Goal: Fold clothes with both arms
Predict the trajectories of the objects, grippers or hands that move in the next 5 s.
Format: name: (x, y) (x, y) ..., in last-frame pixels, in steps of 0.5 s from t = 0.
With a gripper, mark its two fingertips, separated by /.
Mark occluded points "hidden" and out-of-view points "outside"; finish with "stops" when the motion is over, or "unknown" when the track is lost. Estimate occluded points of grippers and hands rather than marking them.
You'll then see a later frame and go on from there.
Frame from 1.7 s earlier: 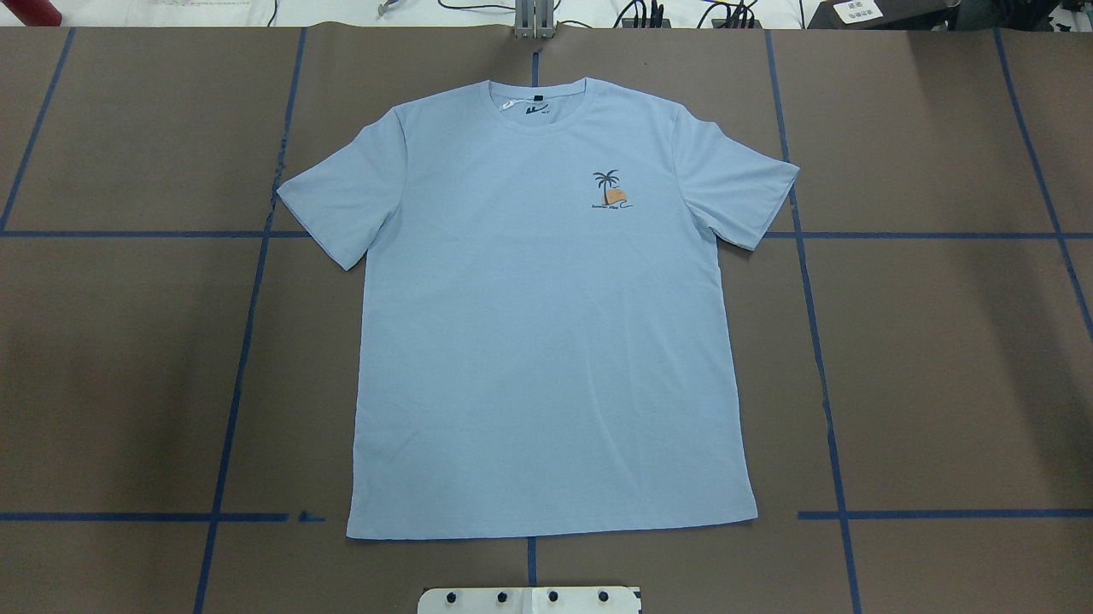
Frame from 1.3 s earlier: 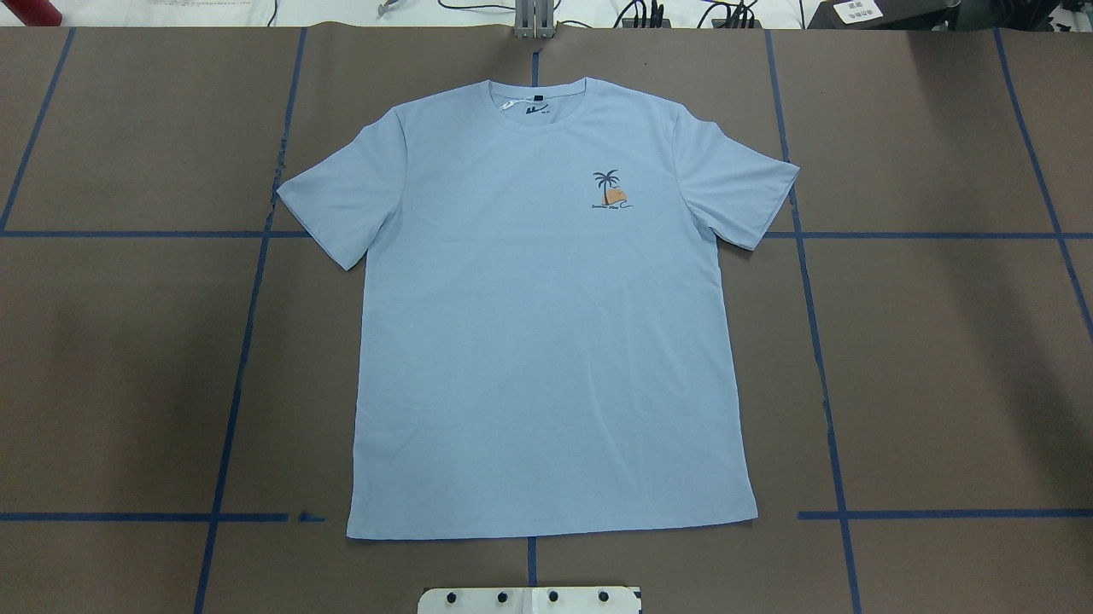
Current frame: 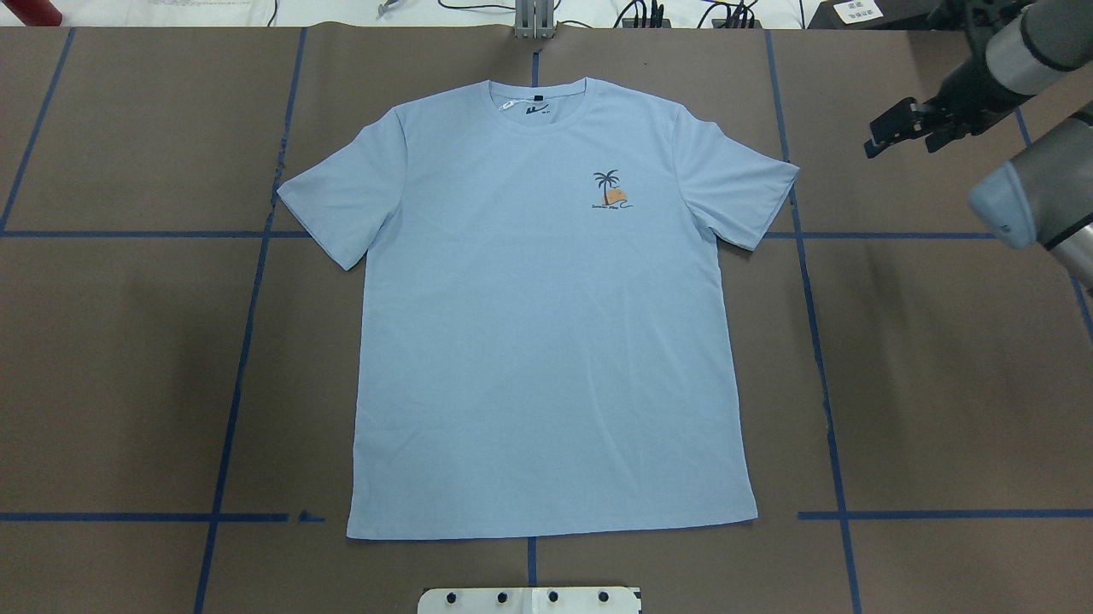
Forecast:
robot's right gripper: (868, 153)/(924, 147) (797, 154)/(851, 147) (781, 159)/(834, 150) (772, 171)/(824, 162) (768, 172)/(818, 164) (770, 174)/(811, 167) (782, 174)/(794, 171) (781, 163)/(781, 163) (712, 158)/(713, 158) (614, 159)/(614, 159) (605, 144)/(605, 144)

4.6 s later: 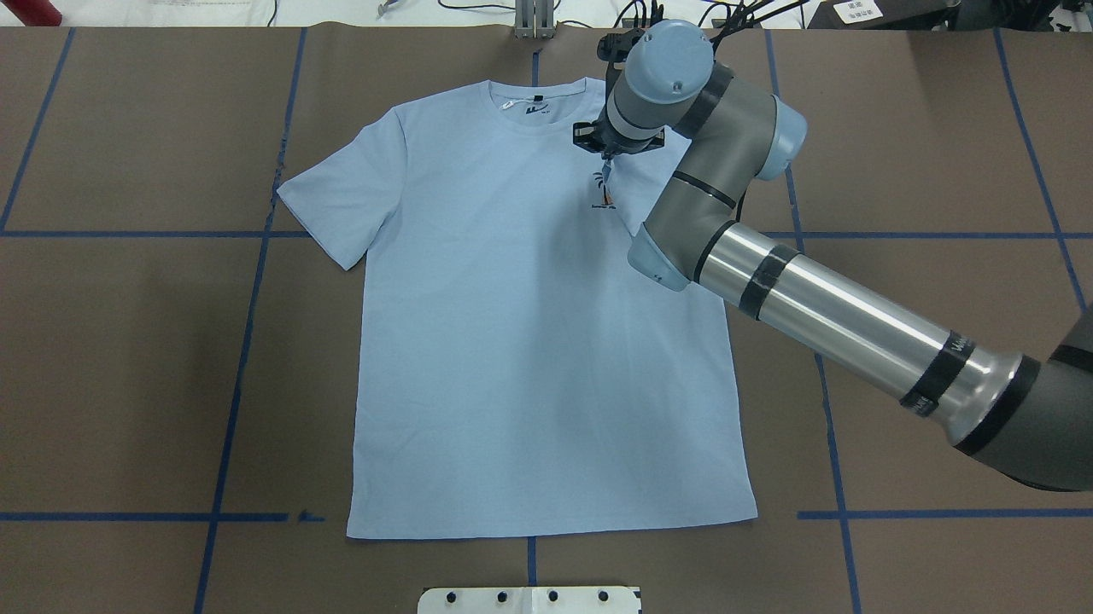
robot's left gripper: outside outside outside (4, 61)/(65, 77) (128, 113)/(190, 116) (201, 148)/(261, 141) (243, 165)/(300, 153) (253, 174)/(309, 162) (265, 187)/(320, 177) (267, 194)/(319, 185) (274, 193)/(316, 186)
robot's right gripper: (608, 155)/(609, 155) (603, 143)/(604, 143) (585, 131)/(624, 133) (627, 137)/(686, 144) (695, 159)/(764, 156) (739, 177)/(810, 168) (754, 164)/(826, 160) stops

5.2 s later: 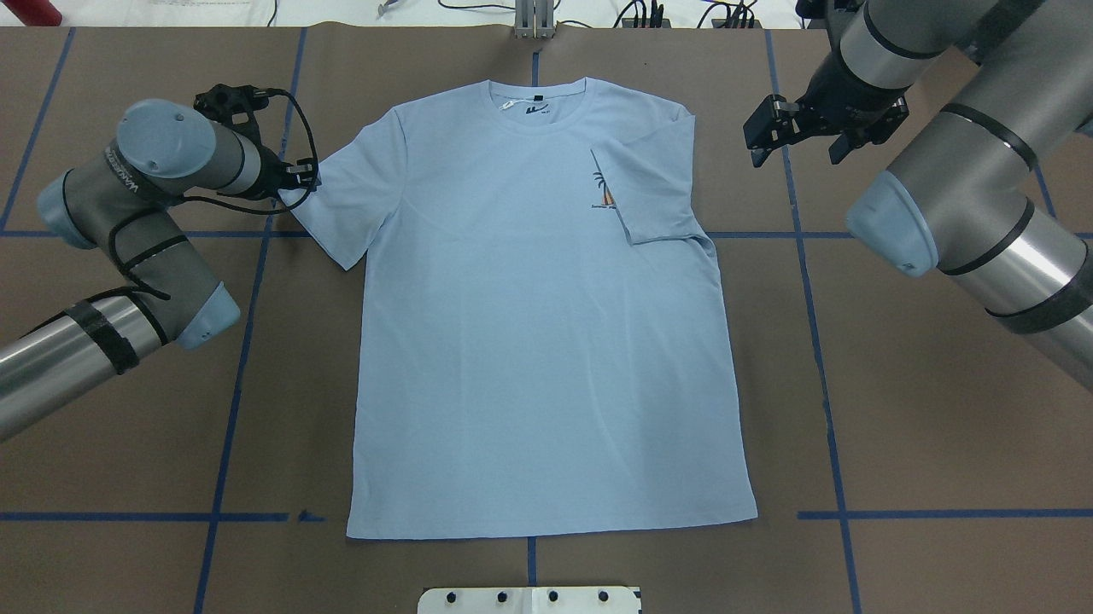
robot's left gripper: (279, 192)/(315, 186) (305, 184)/(307, 183) (340, 166)/(342, 166) (457, 173)/(458, 172) (463, 181)/(493, 171) (433, 174)/(489, 157) (354, 205)/(413, 198) (297, 238)/(360, 237) (255, 261)/(319, 264) (246, 267)/(311, 270) (247, 266)/(312, 270)
robot's right gripper: (757, 162)/(828, 159) (758, 164)/(829, 161) (761, 166)/(832, 163) (761, 165)/(832, 162) (759, 167)/(830, 163) (763, 167)/(834, 165) (803, 204)/(876, 203) (830, 299)/(900, 301) (796, 415)/(866, 420) (741, 473)/(810, 480) (702, 469)/(768, 476)

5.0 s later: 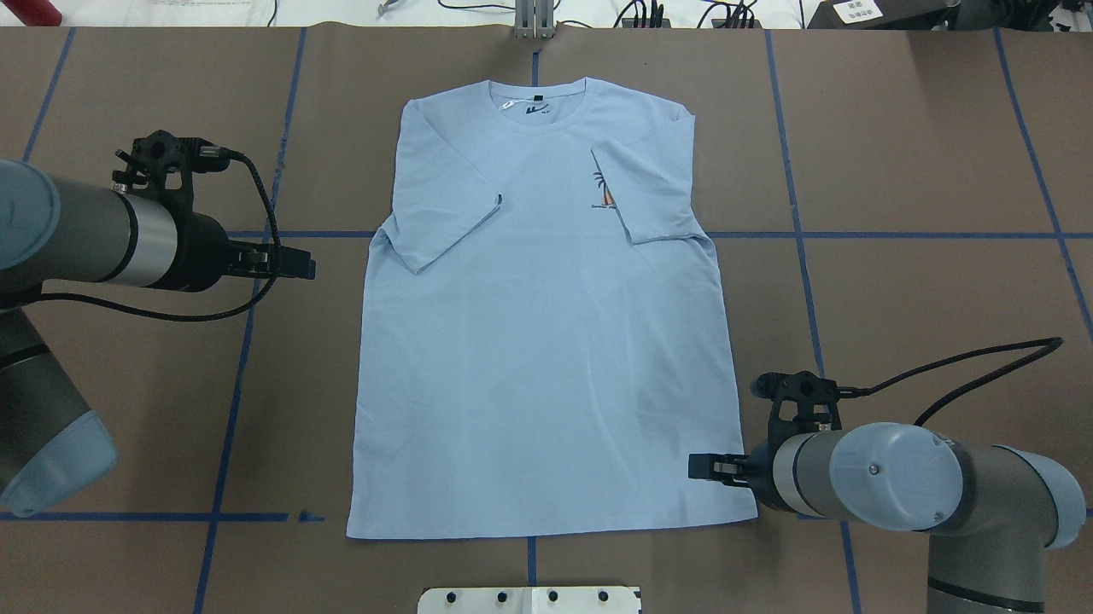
robot's left gripper: (247, 266)/(312, 270) (248, 266)/(313, 270) (247, 267)/(312, 271) (247, 267)/(312, 271) (246, 268)/(310, 272) (245, 268)/(310, 272) (246, 267)/(311, 272) (250, 270)/(314, 274) (295, 350)/(358, 339) (338, 485)/(404, 465) (331, 525)/(397, 506)
robot's right gripper: (702, 469)/(768, 476) (703, 471)/(769, 478) (711, 473)/(765, 479) (723, 476)/(754, 480) (724, 479)/(755, 483) (730, 489)/(765, 493) (737, 495)/(751, 496) (741, 494)/(742, 494) (735, 484)/(737, 484) (732, 475)/(733, 475) (732, 469)/(733, 470)

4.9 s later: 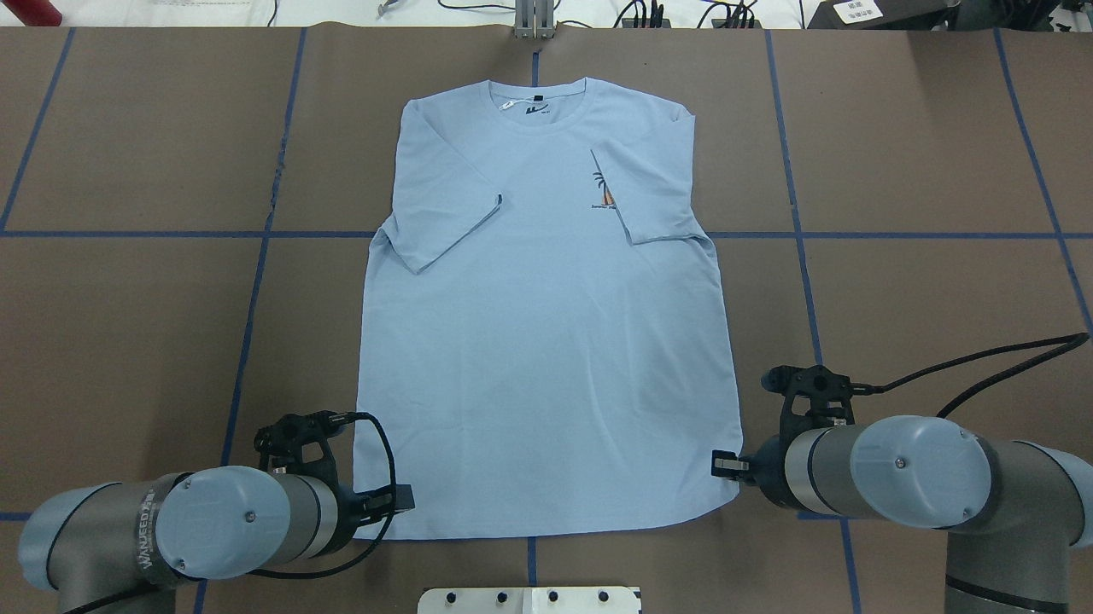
light blue T-shirt: (548, 317) (548, 317) (548, 317) (548, 317) (548, 317) (548, 317) (548, 317) (548, 319) (552, 330) (565, 360) (574, 398)
robot's left gripper: (333, 522)/(400, 503) (326, 527)/(390, 510) (334, 527)/(386, 513) (342, 525)/(378, 515) (342, 526)/(379, 516) (347, 524)/(374, 517) (360, 524)/(368, 522) (365, 527)/(367, 527) (363, 533)/(365, 532) (354, 546)/(356, 545) (342, 606)/(345, 606)
robot's right gripper: (732, 471)/(733, 471) (731, 468)/(732, 468) (732, 466)/(734, 466) (734, 464)/(735, 464) (735, 463)/(737, 464) (737, 462)/(739, 463) (739, 462)/(740, 462) (744, 460)/(745, 461) (755, 478)/(756, 478) (793, 536)/(795, 536) (807, 609)/(809, 609)

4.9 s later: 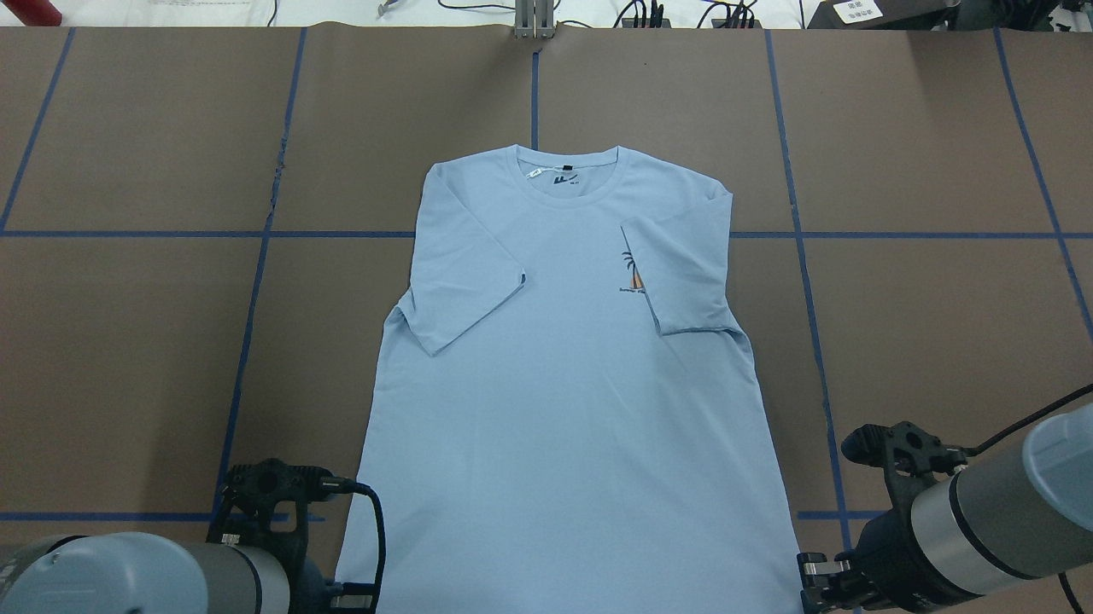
light blue T-shirt: (574, 396) (575, 394) (572, 335) (568, 317) (564, 296) (564, 281) stops
robot's left gripper: (346, 590)/(348, 590) (355, 598)/(358, 598) (334, 453)/(337, 453) (348, 363)/(350, 363) (346, 278)/(348, 278) (366, 204)/(368, 203) (377, 183)/(379, 182) (388, 175)/(390, 175) (397, 175)/(399, 175) (380, 173)/(428, 166) (379, 167)/(442, 157)
robot's right gripper: (806, 599)/(807, 600) (794, 554)/(796, 554) (762, 417)/(763, 418) (746, 305)/(747, 306) (744, 221)/(745, 221) (755, 184)/(756, 184) (742, 177)/(743, 177) (736, 176)/(737, 177) (724, 186)/(726, 186) (706, 175)/(749, 193) (708, 204)/(767, 228)

